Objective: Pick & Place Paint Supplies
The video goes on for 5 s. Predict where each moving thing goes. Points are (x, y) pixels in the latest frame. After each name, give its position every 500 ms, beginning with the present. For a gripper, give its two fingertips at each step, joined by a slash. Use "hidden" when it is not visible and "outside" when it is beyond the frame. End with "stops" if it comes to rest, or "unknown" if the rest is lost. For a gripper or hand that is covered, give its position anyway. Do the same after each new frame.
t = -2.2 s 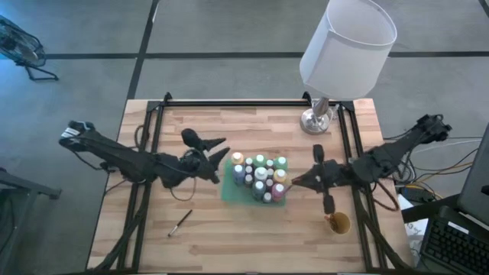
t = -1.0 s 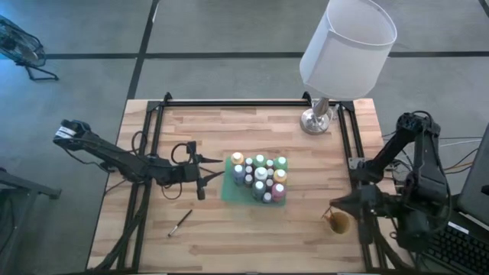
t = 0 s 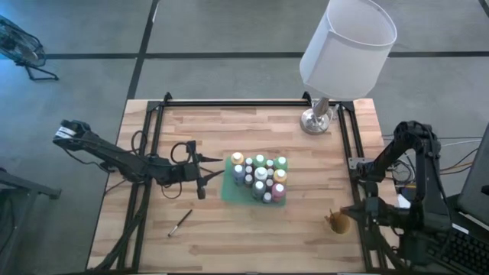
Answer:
robot's left gripper: (223, 159)/(225, 170) (223, 159)/(225, 169) (223, 158)/(225, 168) (223, 157)/(225, 167) (223, 156)/(225, 166) (204, 144)/(208, 153) (179, 139)/(183, 147) (178, 146)/(179, 154) (182, 153)/(182, 161) (186, 157)/(185, 165) (185, 158)/(184, 165)
robot's right gripper: (340, 211)/(340, 210) (340, 210)/(340, 210) (337, 212)/(337, 212) (338, 215)/(338, 209) (340, 210)/(341, 198) (338, 198)/(338, 187) stops

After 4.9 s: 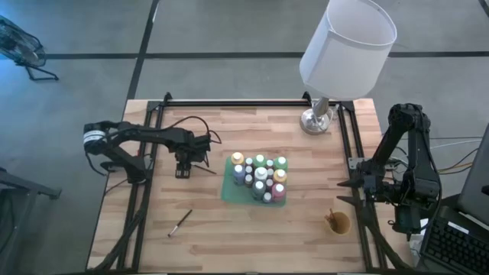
thin dark paintbrush: (200, 167) (197, 166) (193, 164) (193, 162) (212, 154) (231, 152) (249, 160) (263, 173) (268, 178) stops
robot's left gripper: (185, 158)/(184, 165) (184, 160)/(184, 164) (181, 162)/(181, 162) (169, 161)/(169, 161) (195, 168)/(195, 168) (225, 166)/(225, 166) (244, 177)/(244, 177) (255, 190)/(255, 190) (258, 196)/(258, 196) stops
robot's right gripper: (336, 196)/(337, 186) (337, 196)/(337, 186) (336, 197)/(337, 186) (336, 196)/(337, 186) (336, 198)/(336, 186) (331, 206)/(331, 193) (315, 202)/(316, 195) (299, 189)/(299, 188) (288, 186)/(288, 185) (281, 195)/(281, 187) (272, 186)/(269, 187)

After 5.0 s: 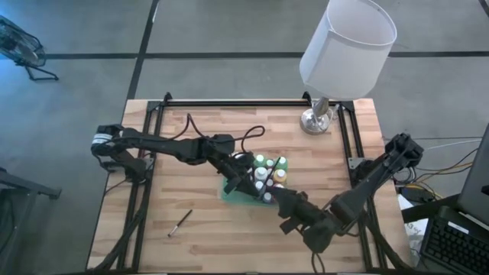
thin dark paintbrush: (270, 176) (270, 176) (269, 176) (269, 174) (272, 172) (289, 184) (311, 200) (333, 215) (338, 219) stops
robot's left gripper: (259, 195)/(259, 195) (258, 197)/(258, 197) (258, 198)/(258, 198) (258, 199)/(258, 199) (257, 198)/(254, 201) (248, 165)/(247, 172) (242, 150)/(242, 158) (238, 145)/(239, 153) (234, 141)/(236, 149) stops
robot's right gripper: (272, 186)/(269, 187) (266, 187)/(264, 187) (262, 185)/(259, 185) (261, 185)/(260, 185) (262, 184)/(262, 184) (284, 205)/(284, 204) (322, 228)/(322, 228) (338, 221)/(337, 220) (340, 219)/(340, 219) (337, 219)/(337, 218) (336, 218)/(336, 218)

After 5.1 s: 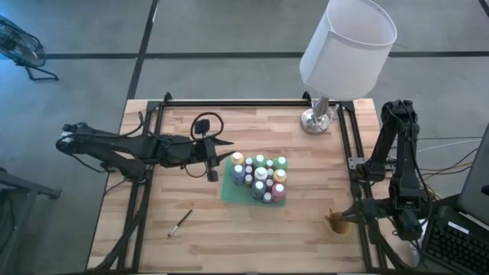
robot's left gripper: (233, 142)/(235, 150) (233, 143)/(234, 151) (233, 143)/(235, 151) (233, 143)/(234, 151) (211, 151)/(213, 157) (190, 184)/(191, 189) (166, 218)/(168, 222) (161, 226)/(167, 233) (161, 232)/(168, 239) (159, 232)/(166, 238) (163, 233)/(170, 240)
robot's right gripper: (337, 219)/(337, 218) (335, 218)/(335, 217) (336, 220)/(335, 217) (338, 222)/(335, 212) (343, 216)/(340, 203) (340, 212)/(337, 197) (337, 209)/(334, 192) stops

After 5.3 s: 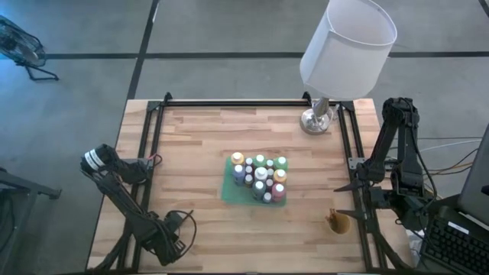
black paintbrush with silver ferrule: (181, 223) (182, 222) (189, 214) (197, 198) (215, 198) (231, 188) (247, 178) (251, 177) (251, 179) (251, 179) (263, 184)
robot's left gripper: (165, 235)/(170, 240) (169, 234)/(169, 235) (177, 228)/(177, 228) (193, 214)/(193, 214) (210, 211)/(210, 211) (239, 201)/(239, 201) (244, 197)/(244, 197) (244, 196)/(244, 196) (243, 199)/(243, 199) (242, 201)/(242, 201) (243, 193)/(241, 199)
robot's right gripper: (336, 210)/(334, 192) (336, 210)/(334, 192) (335, 208)/(333, 194) (326, 208)/(327, 194) (309, 202)/(313, 195) (300, 209)/(303, 205) (281, 198)/(282, 196) (260, 191)/(259, 193) (248, 185)/(246, 187) (245, 176)/(244, 176) (249, 172)/(249, 171)

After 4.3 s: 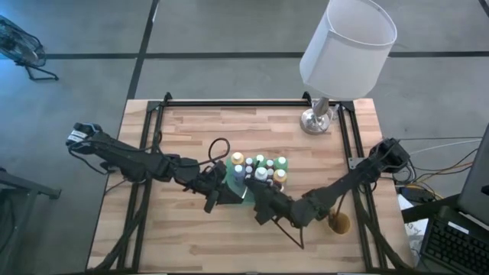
black paintbrush with silver ferrule: (251, 180) (251, 178) (280, 192) (309, 207) (338, 221) (342, 221) (342, 221) (341, 221) (339, 221) (336, 220) (335, 219)
robot's left gripper: (242, 201)/(242, 201) (244, 196)/(243, 199) (236, 170)/(237, 178) (240, 165)/(241, 173) stops
robot's right gripper: (246, 179)/(245, 180) (247, 173)/(247, 173) (261, 181)/(261, 180) (311, 220)/(311, 219) (335, 227)/(334, 226) (338, 224)/(338, 223) (337, 220)/(336, 219) (336, 219)/(336, 218) (335, 221)/(335, 220) (335, 224)/(334, 218) (343, 228)/(339, 216)

